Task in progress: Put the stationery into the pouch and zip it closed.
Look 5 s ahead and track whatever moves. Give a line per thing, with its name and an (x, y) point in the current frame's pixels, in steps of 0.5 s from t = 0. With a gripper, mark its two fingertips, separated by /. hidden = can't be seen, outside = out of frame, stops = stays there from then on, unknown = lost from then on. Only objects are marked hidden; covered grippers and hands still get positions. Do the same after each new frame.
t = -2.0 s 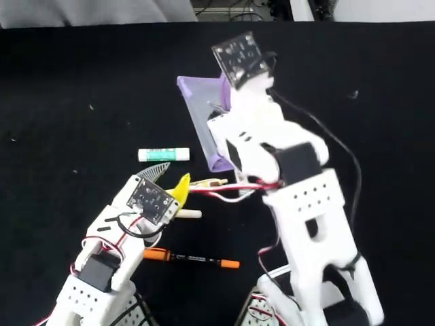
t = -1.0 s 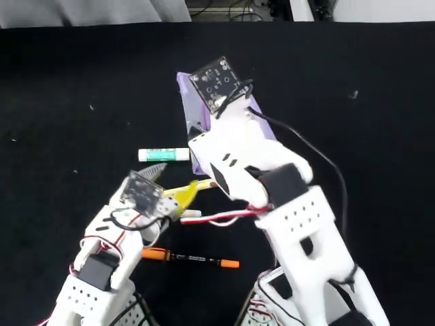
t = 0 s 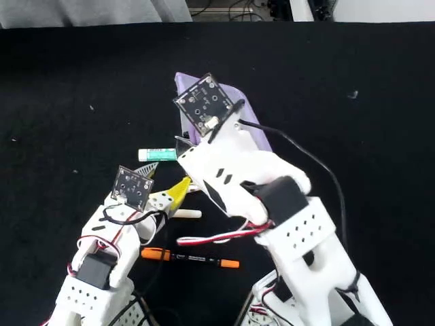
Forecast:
left gripper: (159, 162)/(190, 177) (164, 166)/(195, 181) (165, 166)/(196, 181) (165, 165)/(197, 181) (168, 167)/(199, 184) (167, 166)/(198, 182) (162, 160)/(193, 175) (163, 160)/(194, 175) (163, 160)/(194, 176) (165, 161)/(195, 177) (167, 163)/(197, 179)
right gripper: (176, 137)/(185, 132) (170, 130)/(179, 129) (175, 133)/(183, 131) (181, 136)/(188, 133) (184, 134)/(191, 131) (187, 132)/(195, 129) (189, 135)/(197, 130) (187, 135)/(194, 131) (184, 136)/(192, 131) stops

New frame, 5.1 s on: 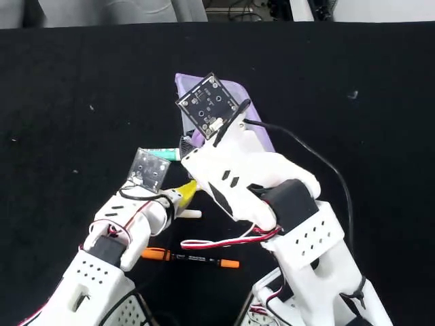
purple mesh zipper pouch: (222, 125) (223, 124) (224, 121) (225, 117) (219, 113) (210, 112) (206, 113) (203, 112) (200, 110) stops
left gripper: (167, 164)/(198, 180) (167, 157)/(197, 173) (168, 153)/(196, 168) (169, 150)/(196, 164) (173, 146)/(187, 153) (169, 142)/(173, 145) (166, 146)/(171, 151) (165, 142)/(171, 146) (162, 128)/(167, 129) (117, 136)/(123, 138) (60, 149)/(69, 154)
right gripper: (183, 136)/(190, 131) (186, 134)/(193, 129) (188, 132)/(196, 128) (191, 130)/(199, 126) (193, 128)/(203, 124) (225, 114)/(242, 110) (231, 121)/(250, 117) (212, 145)/(232, 136) (196, 166)/(221, 152) (181, 171)/(206, 154) (166, 171)/(189, 153)

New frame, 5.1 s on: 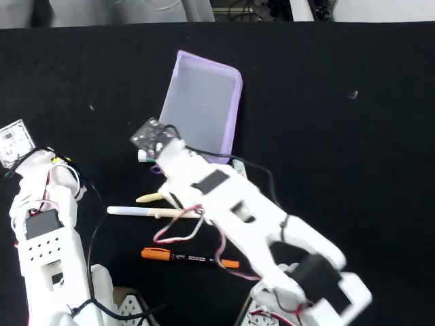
purple mesh zipper pouch: (198, 109) (202, 100) (202, 100) (193, 111) (193, 111) (195, 113) (209, 111) (214, 111) stops
left gripper: (49, 151)/(58, 158) (50, 152)/(60, 158) (53, 154)/(64, 159) (53, 154)/(64, 159) (53, 154)/(64, 159) (53, 154)/(64, 159) (81, 148)/(104, 151) (120, 149)/(148, 154) (146, 152)/(175, 160) (152, 153)/(180, 161) (155, 153)/(179, 160)
right gripper: (163, 171)/(186, 153) (167, 177)/(187, 160) (173, 181)/(191, 166) (177, 184)/(190, 173) (180, 180)/(186, 176) (181, 169)/(187, 165) (186, 170)/(191, 166) (188, 170)/(193, 166) (189, 171)/(193, 167) (186, 173)/(190, 169) (185, 175)/(190, 171)

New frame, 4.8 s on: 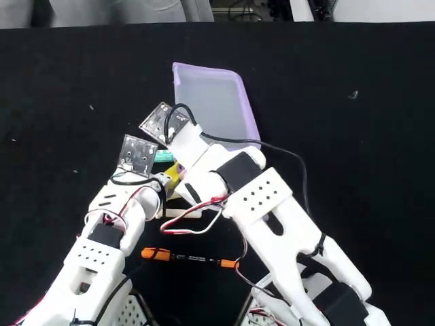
purple mesh zipper pouch: (215, 112) (216, 112) (226, 135) (242, 145) (245, 146) (246, 146) (246, 146) (246, 146) (247, 145) stops
left gripper: (153, 153)/(181, 162) (157, 151)/(176, 157) (158, 155)/(166, 158) (153, 156)/(158, 158) (154, 158)/(168, 164) (158, 162)/(182, 172) (160, 166)/(194, 181) (163, 165)/(199, 183) (168, 162)/(199, 179) (173, 161)/(198, 174) (179, 161)/(204, 173)
right gripper: (184, 174)/(188, 170) (188, 177)/(193, 173) (198, 175)/(202, 170) (224, 177)/(229, 173) (230, 178)/(235, 174) stops

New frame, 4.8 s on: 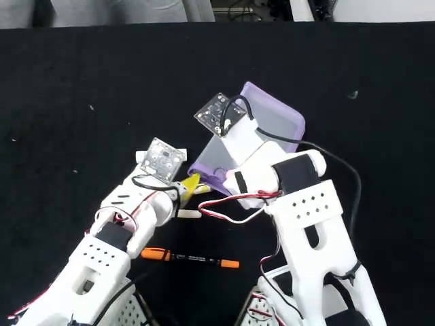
purple mesh zipper pouch: (247, 145) (251, 143) (256, 138) (254, 137) (244, 127) (236, 120) (235, 119) (237, 120) (245, 122) (249, 120) (251, 116)
left gripper: (174, 161)/(200, 173) (188, 161)/(209, 173) (192, 154)/(205, 163) (197, 155)/(203, 160) (186, 148)/(191, 152) (178, 144)/(182, 147) (174, 141)/(179, 144) (173, 140)/(184, 145) (173, 141)/(199, 151) (186, 144)/(212, 156) (196, 126)/(222, 135)
right gripper: (230, 177)/(235, 173) (230, 177)/(235, 173) (230, 177)/(235, 173) (230, 177)/(235, 173) (251, 170)/(256, 166) (279, 166)/(285, 162) (286, 165)/(291, 162) stops

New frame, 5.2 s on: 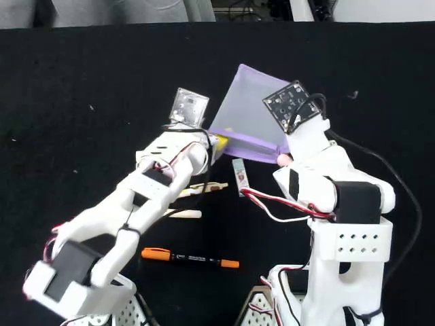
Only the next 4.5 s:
purple mesh zipper pouch: (253, 116) (264, 113) (250, 111) (221, 101) (162, 84) (91, 81) (39, 89) (24, 91) (24, 91) (42, 86)
left gripper: (206, 122)/(231, 130) (221, 114)/(230, 116) (210, 107)/(216, 110) (179, 96)/(184, 99) (116, 78)/(121, 80) (45, 80)/(50, 82) (4, 90)/(10, 92) outside outside (2, 90)/(7, 92)
right gripper: (289, 164)/(294, 161) (290, 164)/(295, 161) (290, 162)/(321, 144) (281, 160)/(335, 130) (267, 150)/(335, 121) (234, 150)/(294, 122) (188, 159)/(232, 124) (156, 164)/(183, 131) (153, 163)/(167, 141) (151, 160)/(159, 146)

